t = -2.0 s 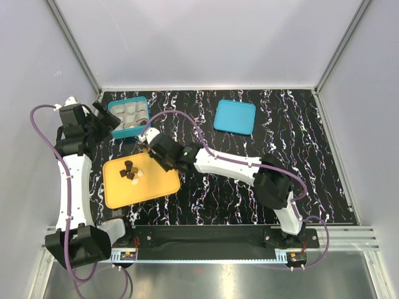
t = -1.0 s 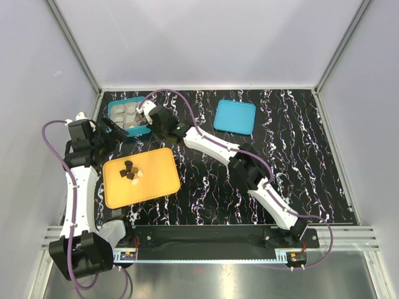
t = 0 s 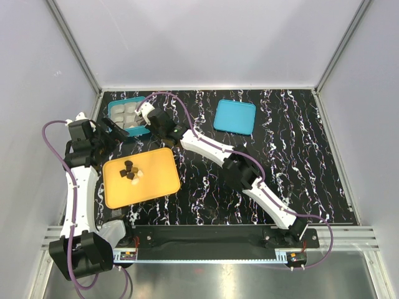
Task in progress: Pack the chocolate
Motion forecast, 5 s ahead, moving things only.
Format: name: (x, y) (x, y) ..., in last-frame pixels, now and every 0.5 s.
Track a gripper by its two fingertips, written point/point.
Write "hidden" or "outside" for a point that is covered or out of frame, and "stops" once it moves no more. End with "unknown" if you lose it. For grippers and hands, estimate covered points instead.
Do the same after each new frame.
metal tongs: (158, 131) (158, 131) (158, 131) (160, 130) (160, 136) (158, 153) (156, 171) (155, 177) (154, 170) (153, 153) (150, 129)
caramel square chocolate: (135, 170) (135, 170) (135, 170) (135, 170) (135, 170) (135, 170) (135, 170) (135, 170) (133, 162) (129, 143) (128, 116)
robot's left gripper: (112, 148)/(127, 133) (112, 147)/(127, 132) (112, 147)/(127, 133) (111, 146)/(126, 131) (103, 138)/(120, 123) (105, 140)/(121, 125) (106, 142)/(122, 127) (106, 142)/(122, 127) (104, 141)/(121, 126) (100, 140)/(117, 125) (100, 148)/(117, 132)
robot's right gripper: (157, 130)/(161, 126) (157, 130)/(161, 126) (157, 132)/(161, 127) (155, 128)/(159, 124) (158, 147)/(162, 141) (162, 178)/(167, 171) (160, 181)/(163, 173) (160, 183)/(164, 176) (161, 180)/(164, 175) (160, 166)/(163, 161) (151, 125)/(155, 122)

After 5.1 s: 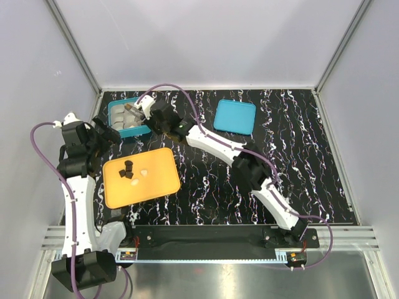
metal tongs: (150, 122) (151, 127) (152, 126) (158, 129) (160, 136) (162, 149) (165, 163) (166, 174) (165, 176) (165, 175) (152, 159)
caramel square chocolate: (128, 107) (132, 115) (132, 118) stops
white chocolate piece: (144, 173) (144, 173) (144, 173) (144, 173) (144, 173) (144, 173) (144, 173) (144, 173) (143, 173) (142, 171) (128, 152)
robot's right gripper: (151, 126)/(154, 122) (148, 128)/(152, 123) (150, 128)/(154, 124) (161, 134)/(164, 129) (166, 144)/(170, 139) (172, 166)/(176, 160) (169, 178)/(174, 171) (168, 180)/(173, 172) (167, 183)/(171, 175) (167, 181)/(170, 175) (154, 164)/(158, 159)

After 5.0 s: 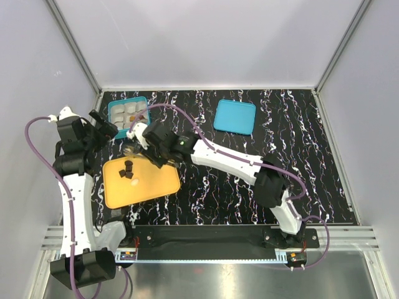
metal tongs: (152, 158) (144, 140) (138, 128) (135, 124) (135, 124) (135, 125) (142, 127) (156, 129) (175, 141) (203, 165) (208, 173)
white chocolate piece: (127, 151) (120, 131) (116, 116) (113, 110) (114, 112) (118, 119) stops
robot's left gripper: (98, 142)/(115, 126) (95, 146)/(112, 129) (94, 145)/(110, 128) (93, 143)/(108, 125) (93, 141)/(108, 124) (94, 140)/(108, 123) (94, 140)/(109, 123) (98, 138)/(113, 122) (122, 155)/(139, 144) (132, 158)/(151, 149) (131, 160)/(152, 153)
robot's right gripper: (153, 162)/(156, 157) (148, 136)/(152, 132) (139, 129)/(142, 125) (141, 128)/(144, 124) (138, 129)/(142, 125) (138, 130)/(142, 124) (140, 129)/(144, 124) (155, 123)/(158, 119) (178, 151)/(183, 148) (202, 164)/(207, 163) (205, 176)/(219, 177)

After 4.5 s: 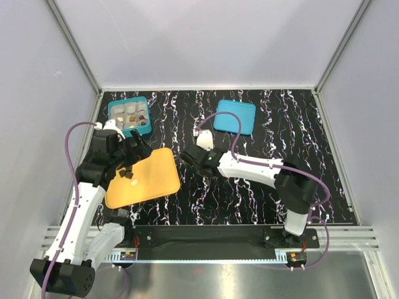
metal tongs: (204, 167) (208, 173) (211, 174) (213, 174) (213, 174) (213, 174) (213, 173) (209, 170) (187, 168) (147, 177) (134, 178)
robot's left gripper: (132, 158)/(151, 149) (131, 160)/(152, 154) (144, 164)/(165, 162) (190, 182)/(211, 186) (204, 182)/(225, 184) (205, 181)/(225, 184) (204, 179)/(224, 180) (205, 178)/(219, 180) (182, 167)/(196, 167) (147, 184)/(157, 181) (129, 181)/(138, 176)
robot's right gripper: (203, 166)/(209, 165) (204, 177)/(219, 177) (209, 149)/(230, 153) (257, 129)/(278, 134) (258, 138)/(280, 142) (257, 141)/(278, 144) (256, 141)/(277, 144) (257, 143)/(277, 145) (253, 149)/(272, 150) (253, 152)/(271, 153) (252, 153)/(270, 153)

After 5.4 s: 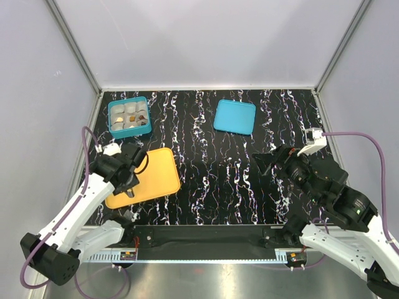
metal tongs: (127, 178) (127, 176) (127, 175) (128, 177) (128, 176) (128, 176) (128, 177) (127, 177) (126, 176) (123, 166) (127, 126)
robot's left gripper: (119, 189)/(129, 184) (121, 188)/(131, 183) (124, 183)/(134, 179) (124, 187)/(134, 182) (126, 186)/(135, 182) (127, 186)/(136, 182) (127, 187)/(135, 182) (127, 187)/(135, 184) (126, 186)/(132, 183) (123, 172)/(130, 169) (125, 134)/(132, 131)
robot's right gripper: (252, 154)/(270, 154) (252, 154)/(270, 154) (250, 154)/(269, 154) (250, 154)/(269, 154) (250, 154)/(269, 154) (250, 154)/(269, 154) (250, 154)/(268, 154) (250, 154)/(268, 154) (250, 154)/(268, 155) (248, 154)/(265, 155) (244, 153)/(263, 153)

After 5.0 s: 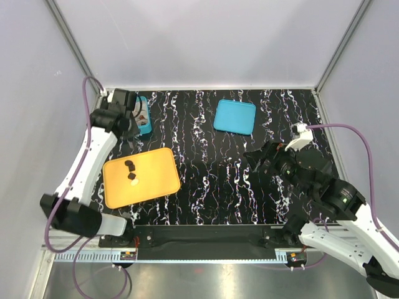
metal tongs: (127, 128) (122, 109) (121, 107) (122, 108) (120, 108) (119, 117) (122, 144) (127, 163) (125, 163) (123, 165) (123, 169)
robot's left gripper: (126, 135)/(132, 133) (118, 114)/(124, 112) (119, 114)/(125, 113) (119, 115)/(124, 114) (117, 117)/(124, 115) (115, 117)/(123, 114) (122, 158)/(132, 154) (129, 174)/(138, 170) (122, 172)/(131, 169) (123, 177)/(132, 174) (125, 182)/(134, 178)
robot's right gripper: (244, 153)/(262, 154) (245, 150)/(264, 151) (243, 146)/(263, 147) (249, 140)/(268, 141) (250, 140)/(269, 140) (252, 140)/(271, 141) (243, 148)/(262, 148) (243, 151)/(262, 151) stops

